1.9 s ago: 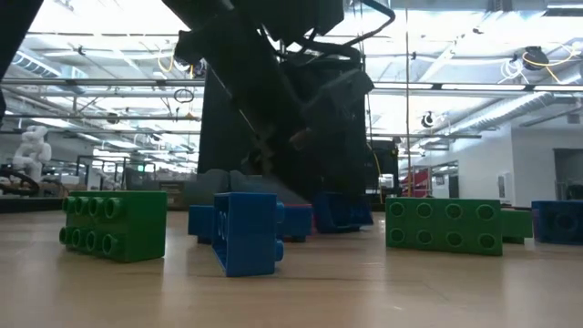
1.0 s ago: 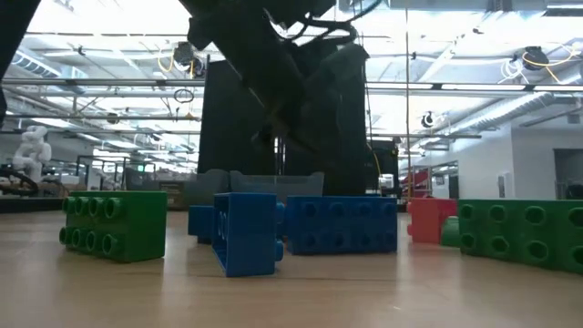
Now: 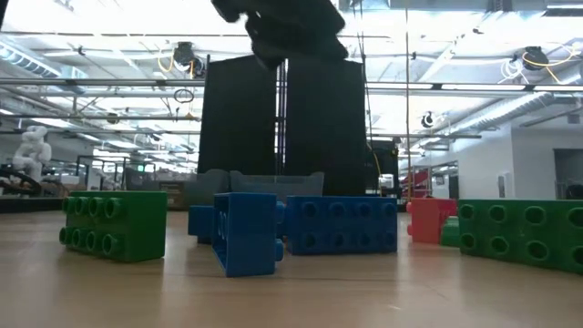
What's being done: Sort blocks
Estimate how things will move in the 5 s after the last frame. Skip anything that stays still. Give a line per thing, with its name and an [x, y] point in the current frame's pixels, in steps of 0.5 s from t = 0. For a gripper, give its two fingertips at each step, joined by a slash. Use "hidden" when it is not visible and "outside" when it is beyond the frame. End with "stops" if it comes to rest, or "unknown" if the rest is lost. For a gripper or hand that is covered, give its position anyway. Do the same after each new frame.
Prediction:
long blue brick: [342, 225] [342, 225] [342, 225] [343, 230] [324, 232] [317, 200] [307, 98] [286, 127] [282, 169] hidden hidden
robot's left gripper: [348, 33]/[347, 5] [362, 83]/[385, 41] [362, 147]/[396, 133] [345, 204]/[382, 201] [320, 214]/[350, 216] [333, 175]/[353, 171] [314, 92]/[327, 89] [279, 117]/[288, 118] [280, 158]/[288, 158] [283, 163]/[295, 162] [279, 111]/[291, 102]
robot's right gripper: outside outside outside outside outside outside outside outside outside outside [469, 21]/[469, 21]

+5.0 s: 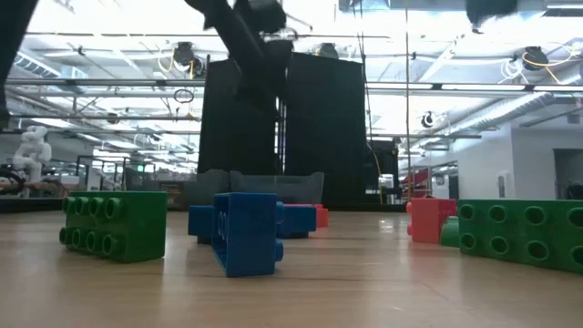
long red brick: [435, 220] [435, 220] [435, 220] [420, 220] [408, 220] stops
robot's left gripper: [279, 111]/[291, 102] [267, 37]/[277, 15] [253, 12]/outside [248, 11]/outside [232, 7]/outside [225, 0]/outside [223, 2]/outside [212, 54]/[224, 47] [212, 148]/[231, 148] [210, 188]/[230, 193] [215, 205]/[231, 209]
robot's right gripper: [469, 21]/[469, 21] outside outside [375, 210]/[375, 210] [382, 144]/[382, 144] [559, 196]/[559, 196] [383, 209]/[383, 209] [332, 93]/[332, 93] outside outside outside

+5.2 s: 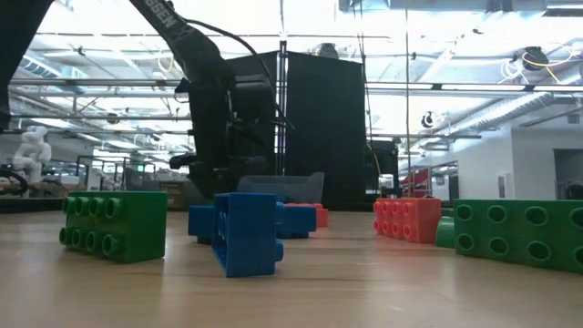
small green brick: [219, 209] [228, 157] [195, 131] hidden hidden hidden hidden hidden hidden hidden hidden
robot's left gripper: [217, 206]/[227, 208] [246, 154]/[257, 152] [193, 128]/[202, 130] [161, 162]/[170, 164] [155, 163]/[171, 168] [184, 142]/[203, 138] [226, 114]/[247, 105] [256, 163]/[280, 157] [272, 197]/[296, 192] [278, 208]/[293, 205] [290, 187]/[296, 186]

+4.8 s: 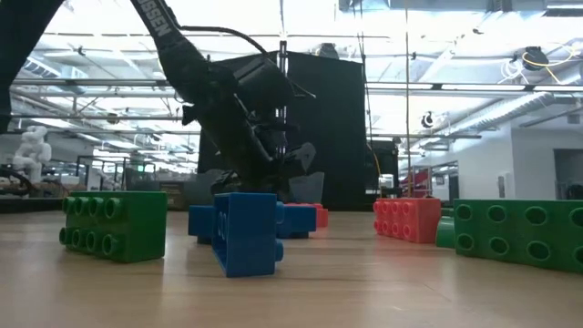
small blue brick: hidden [280, 146] [264, 164] hidden hidden hidden hidden hidden hidden hidden hidden
long red brick: [291, 216] [291, 216] [291, 216] [291, 216] [291, 216] [291, 216] [291, 216] [291, 216] [270, 183] [249, 150] [236, 130]
robot's left gripper: [286, 204]/[292, 203] [286, 128]/[291, 125] [264, 143]/[269, 141] [274, 158]/[288, 150] [302, 123]/[318, 104] [308, 128]/[319, 113] [298, 144]/[300, 137] [294, 185]/[295, 185] [290, 216]/[290, 219] [286, 181]/[291, 180] [179, 93]/[180, 82]

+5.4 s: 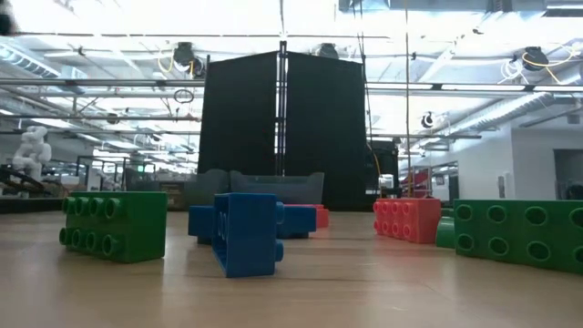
long green brick: [114, 226] [114, 226] [114, 226] [114, 226] [114, 226] [114, 226] [114, 226] [161, 161] [209, 96] [185, 127] [166, 152]
robot's left gripper: outside outside outside outside [168, 21]/outside [198, 103]/[134, 72] [182, 223]/[112, 232] [183, 169]/[172, 164] [219, 94]/[224, 93] [173, 122]/[179, 125] [164, 151]/[171, 152]

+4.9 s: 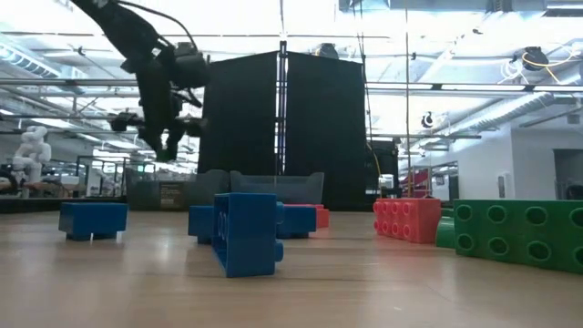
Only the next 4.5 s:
small blue brick: [93, 220] [93, 220] [93, 220] [93, 220] [93, 220] [69, 221] [61, 220] [122, 161] [240, 120] [265, 134]
robot's left gripper: [168, 149]/[174, 149] [162, 153]/[178, 155] [228, 129]/[240, 118] [200, 110]/[212, 92] [124, 131]/[139, 102] [113, 194]/[131, 177] [102, 225]/[113, 221] [140, 166]/[154, 157] [258, 113]/[270, 109] [272, 120]/[282, 117]

